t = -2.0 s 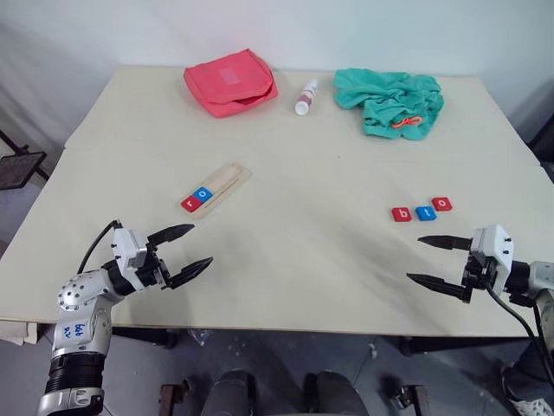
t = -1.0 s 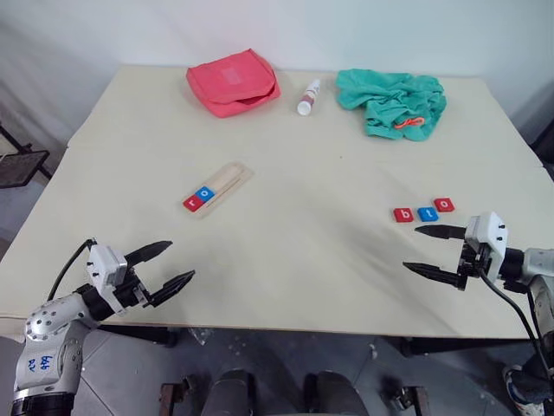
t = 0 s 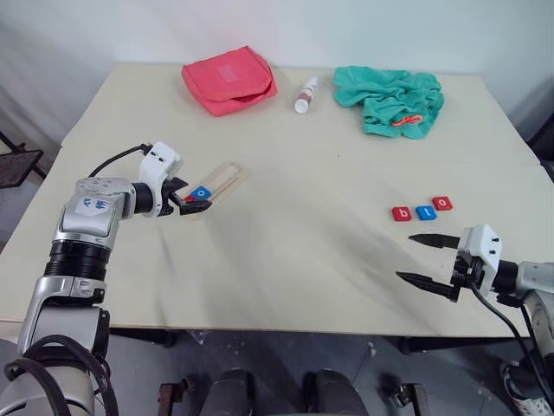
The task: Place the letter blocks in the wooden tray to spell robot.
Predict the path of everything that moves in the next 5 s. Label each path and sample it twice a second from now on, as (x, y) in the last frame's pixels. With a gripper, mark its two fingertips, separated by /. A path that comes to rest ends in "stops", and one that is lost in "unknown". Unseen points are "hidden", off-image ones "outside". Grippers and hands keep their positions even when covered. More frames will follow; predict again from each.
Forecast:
wooden tray: (214, 189) (218, 189) (226, 185) (250, 203) (284, 225) (317, 253) (330, 265) stops
red letter r block: (190, 202) (193, 202) (200, 197) (220, 210) (250, 227) (282, 249) (294, 257) stops
blue letter o block: (201, 193) (205, 192) (212, 190) (235, 204) (267, 223) (299, 249) (312, 259) stops
red letter b block: (402, 214) (405, 215) (411, 218) (412, 217) (414, 217) (412, 217) stops
red letter o block: (442, 204) (446, 205) (452, 208) (453, 208) (455, 209) (454, 208) stops
blue letter t block: (426, 213) (429, 214) (435, 217) (436, 217) (439, 217) (437, 217) stops
left gripper: (188, 185)/(212, 203) (184, 196)/(208, 214) (192, 192)/(213, 210) (215, 202)/(230, 225) (247, 216)/(256, 245) (276, 241)/(284, 268) (288, 247)/(296, 275) (277, 197)/(288, 233) (258, 184)/(268, 224) (248, 224)/(252, 265) (255, 223)/(256, 263)
right gripper: (408, 237)/(396, 272) (407, 236)/(393, 270) (406, 231)/(392, 265) (407, 229)/(393, 264) (406, 237)/(395, 273) (412, 252)/(403, 291) (415, 253)/(404, 292) (423, 246)/(408, 282) (433, 237)/(408, 266) (453, 232)/(414, 243) (466, 232)/(424, 241)

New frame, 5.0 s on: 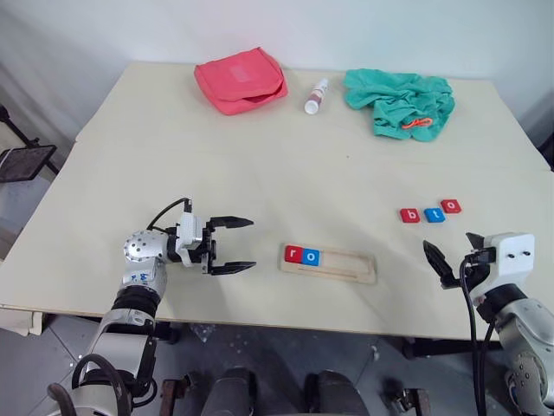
red letter b block: (409, 215) (404, 213) (407, 214) (406, 214) (404, 216) (401, 250) (399, 261) (398, 263) (398, 265) (388, 250) (361, 247)
left gripper: (255, 223)/(256, 263) (260, 228)/(261, 270) (260, 240)/(261, 284) (259, 245)/(260, 289) (257, 247)/(257, 291) (252, 237)/(253, 279) (253, 234)/(254, 276) (256, 235)/(257, 277) stops
right gripper: (466, 232)/(424, 241) (440, 216)/(403, 222) (417, 201)/(383, 209) (414, 206)/(383, 215) (412, 212)/(392, 218) (411, 246)/(391, 250) (409, 250)/(390, 263) (409, 242)/(391, 270) (403, 253)/(395, 276) (393, 242)/(388, 261) (365, 237)/(362, 259)

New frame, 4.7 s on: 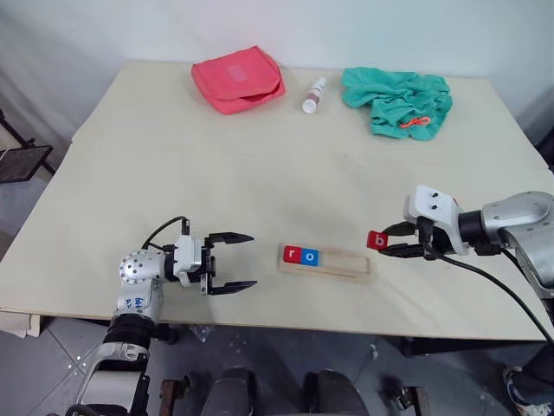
red letter b block: (377, 241) (350, 251) (328, 259) (330, 260) (329, 260) (327, 259) stops
right gripper: (383, 231)/(378, 251) (353, 241)/(351, 264) (328, 244)/(328, 279) (383, 228)/(365, 255) (446, 223)/(412, 240) (487, 229)/(446, 238) (479, 224)/(440, 232) (473, 207)/(435, 213) (468, 197)/(434, 202) (463, 197)/(435, 201) (459, 196)/(437, 200)

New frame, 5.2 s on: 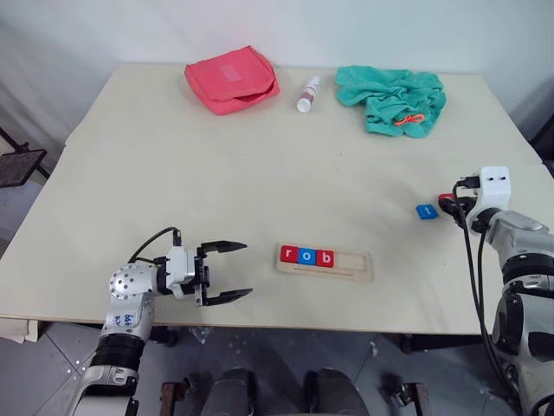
red letter o block: (448, 200) (438, 226) (428, 252) (422, 268) (424, 269) (423, 270) (402, 249) (367, 251) (350, 258) stops
right gripper: (457, 196)/(439, 200) (450, 220)/(425, 224) (442, 245)/(412, 248) (434, 259)/(398, 270) (432, 255)/(412, 283) (422, 259)/(415, 282) (401, 239)/(396, 259) (366, 241)/(362, 260) (347, 248)/(345, 268) (345, 239)/(340, 272) (381, 232)/(363, 262)

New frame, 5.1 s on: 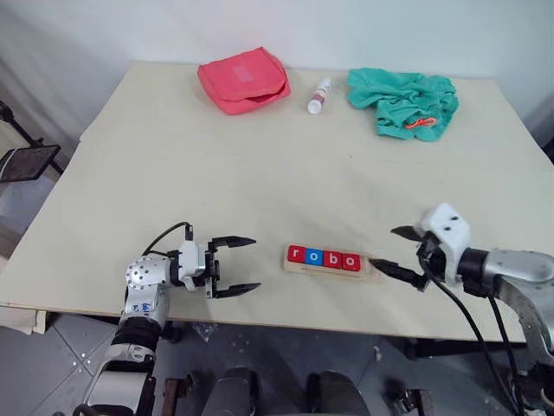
blue letter t block: hidden (435, 215) (430, 213) (434, 214) (428, 230) (418, 250) (409, 270) (402, 266) (389, 257) (376, 249) (372, 261)
right gripper: (390, 231)/(369, 260) (467, 220)/(428, 225) (459, 206)/(423, 214) (450, 207)/(422, 211) (440, 221)/(414, 225) (431, 238)/(399, 242) (422, 255)/(385, 259) (415, 249)/(391, 274) (397, 245)/(384, 266) (379, 240)/(377, 259) (375, 251)/(373, 271)

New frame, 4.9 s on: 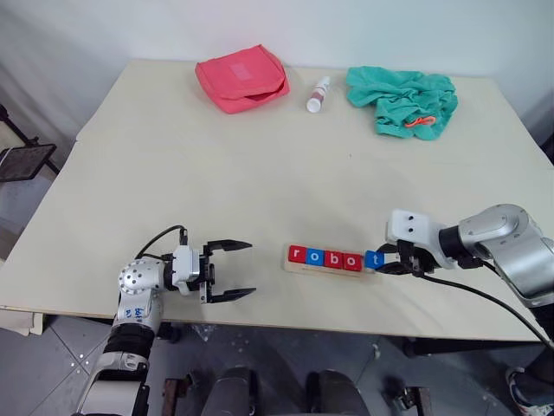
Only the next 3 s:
blue letter t block: (374, 260) (364, 264) stops
left gripper: (253, 245)/(256, 289) (252, 244)/(256, 287) (253, 243)/(257, 285) (253, 243)/(257, 285) (253, 243)/(256, 287) (251, 244)/(255, 287) (236, 225)/(245, 267)
right gripper: (377, 250)/(376, 270) (366, 255)/(364, 275) (366, 245)/(365, 280) (365, 262)/(365, 277) (361, 271)/(360, 278) (363, 272)/(362, 276) (395, 248)/(390, 276)

